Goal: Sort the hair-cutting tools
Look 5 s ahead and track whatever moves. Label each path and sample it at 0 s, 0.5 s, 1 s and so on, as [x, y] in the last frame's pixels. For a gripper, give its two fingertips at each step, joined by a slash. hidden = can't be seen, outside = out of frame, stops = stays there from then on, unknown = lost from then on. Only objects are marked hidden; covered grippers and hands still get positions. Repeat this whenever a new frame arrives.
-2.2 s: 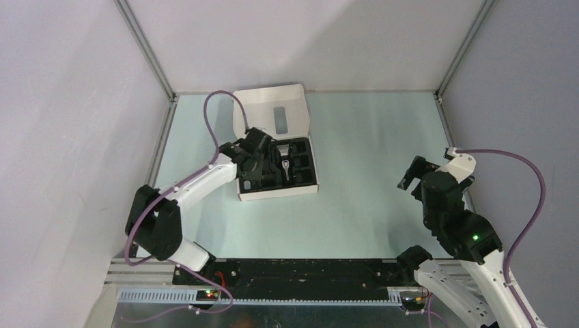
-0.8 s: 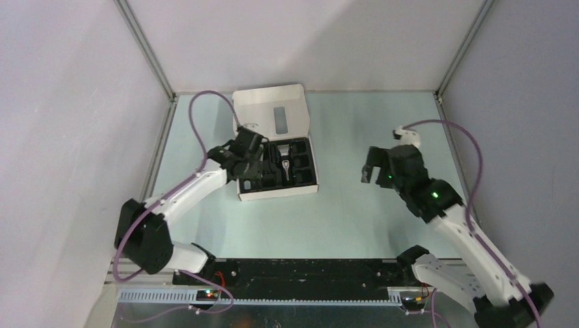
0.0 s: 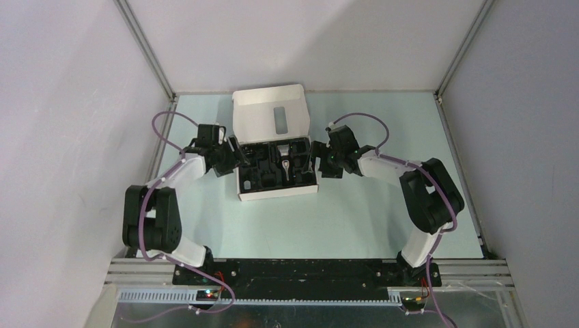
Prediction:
white hair clipper box: [274, 144] [288, 148] [304, 157] [308, 160] [308, 160] [308, 160] [307, 160] [304, 154] stops
robot's left gripper: [233, 170]/[248, 162] [250, 174]/[264, 168] [267, 184]/[282, 179] [254, 133]/[269, 125] [266, 125]/[280, 115] [264, 114]/[275, 109] [274, 120]/[278, 119] [269, 117]/[269, 117] [262, 119]/[262, 119] [262, 122]/[262, 122] [261, 124]/[261, 124]
robot's right gripper: [303, 171]/[322, 175] [308, 181]/[325, 185] [327, 199]/[346, 203] [345, 150]/[364, 158] [339, 130]/[356, 140] [339, 117]/[354, 124] [345, 124]/[347, 124] [345, 122]/[346, 122] [336, 114]/[358, 109] [328, 105]/[344, 85] [321, 97]/[326, 86]

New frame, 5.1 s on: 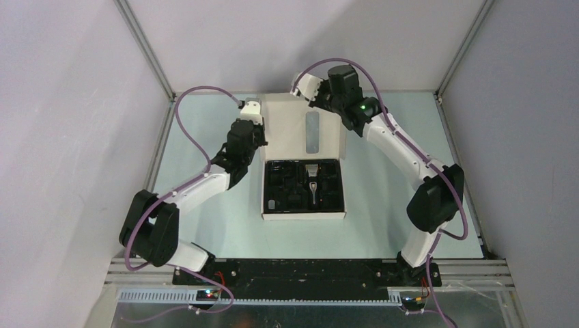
white hair clipper box: [303, 157] [302, 165] [301, 172] [302, 175] [302, 179] [302, 187] [304, 190] [304, 190] [304, 190] [306, 182] [311, 167]
robot's left gripper: [261, 124]/[261, 124] [239, 117]/[257, 116] [202, 145]/[217, 136] [235, 162]/[246, 154] [249, 167]/[260, 160] [247, 171]/[258, 164] [235, 174]/[248, 165] [239, 182]/[255, 172] [255, 183]/[270, 172] [267, 164]/[281, 152] [271, 149]/[285, 137]
robot's right gripper: [322, 94]/[324, 91] [323, 110]/[323, 110] [323, 129]/[323, 129] [324, 142]/[324, 142] [324, 152]/[324, 152] [325, 162]/[329, 156] [340, 167]/[365, 153] [348, 172]/[372, 173] [336, 171]/[355, 179] [328, 157]/[343, 166] [336, 139]/[349, 148]

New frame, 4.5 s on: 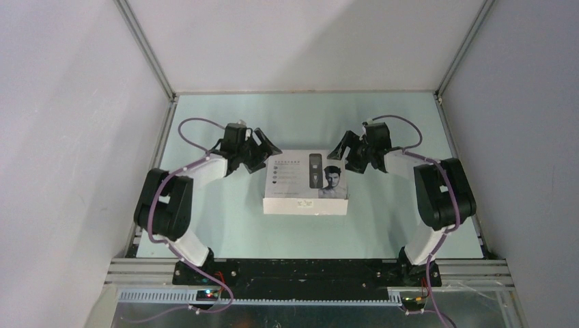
white hair clipper box: [306, 182] [311, 167] [311, 167] [311, 167] [311, 167] [311, 167] [311, 167] [311, 167] [311, 167] [311, 168] [310, 175]
robot's left gripper: [267, 164]/[281, 152] [271, 149]/[284, 137] [257, 170]/[273, 161] [262, 187]/[278, 180] [266, 189]/[281, 183] [270, 191]/[284, 186] [271, 189]/[285, 186] [266, 190]/[283, 186] [263, 180]/[282, 178] [273, 182]/[286, 181] [272, 188]/[284, 186]
robot's right gripper: [328, 157]/[343, 166] [336, 139]/[349, 148] [345, 167]/[359, 174] [341, 181]/[355, 187] [339, 188]/[351, 193] [342, 189]/[350, 193] [343, 195]/[349, 199] [344, 189]/[355, 194] [342, 182]/[358, 182] [341, 186]/[352, 187] [344, 196]/[352, 199]

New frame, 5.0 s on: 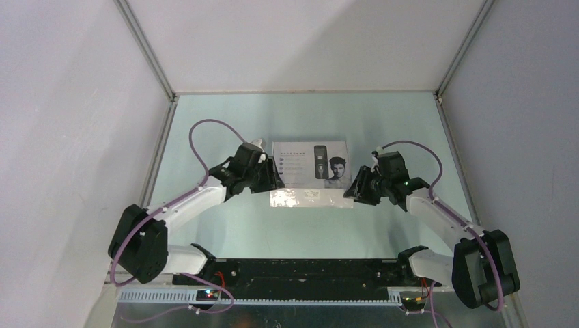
robot's left gripper: [272, 188]/[284, 186] [270, 188]/[283, 186] [272, 191]/[285, 188] [271, 191]/[284, 188] [270, 191]/[283, 188] [269, 192]/[283, 189] [267, 190]/[282, 188] [267, 192]/[283, 192] [258, 201]/[274, 202] [258, 207]/[271, 209] [264, 205]/[276, 207]
robot's right gripper: [344, 195]/[352, 198] [347, 196]/[352, 200] [347, 199]/[351, 201] [347, 198]/[353, 201] [346, 191]/[353, 195] [347, 192]/[356, 197] [345, 190]/[356, 194] [339, 189]/[354, 192] [347, 202]/[361, 203] [352, 206]/[363, 205] [349, 210]/[357, 208]

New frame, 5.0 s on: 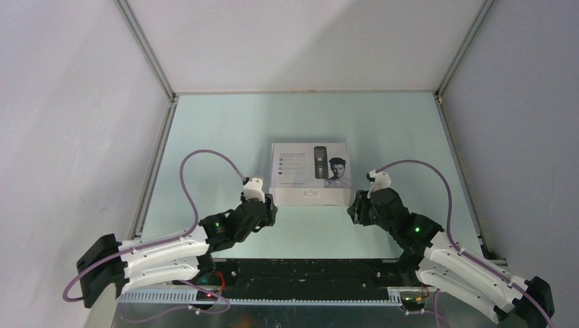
robot's left gripper: [264, 205]/[276, 207] [265, 204]/[273, 205] [265, 204]/[272, 205] [266, 204]/[273, 205] [265, 204]/[272, 205] [259, 204]/[270, 205] [254, 193]/[270, 193] [268, 201]/[283, 200] [271, 203]/[285, 201] [267, 202]/[282, 201] [266, 203]/[280, 201]
robot's right gripper: [349, 210]/[357, 208] [348, 211]/[356, 209] [348, 209]/[354, 208] [354, 206]/[354, 206] [354, 207]/[356, 207] [348, 208]/[361, 207] [353, 203]/[369, 204] [355, 205]/[371, 207] [351, 203]/[367, 205] stops

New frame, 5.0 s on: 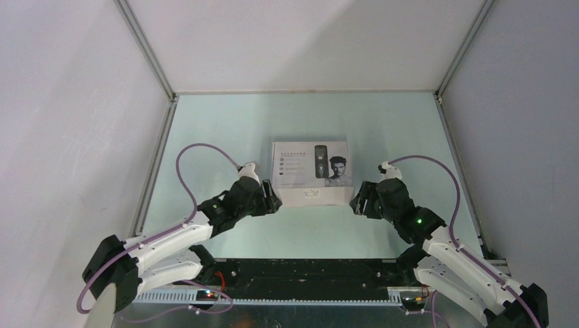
white hair clipper box: [312, 174] [312, 174] [312, 176] [312, 176] [312, 175] [312, 173] [312, 173] [312, 173] [312, 173] [312, 173] [303, 186]
robot's left gripper: [266, 203]/[280, 201] [265, 204]/[279, 202] [264, 203]/[278, 201] [262, 204]/[274, 203] [259, 205]/[270, 203] [254, 200]/[267, 196] [255, 170]/[272, 164] [293, 115]/[310, 112] [311, 139]/[325, 138] [309, 147]/[320, 146] [279, 170]/[293, 165]
robot's right gripper: [352, 203]/[366, 204] [352, 198]/[361, 200] [357, 200]/[363, 202] [351, 199]/[358, 201] [351, 205]/[358, 207] [351, 200]/[357, 202] [345, 205]/[351, 206] [340, 208]/[345, 209] [342, 201]/[347, 202] [339, 192]/[342, 193] [338, 184]/[342, 185]

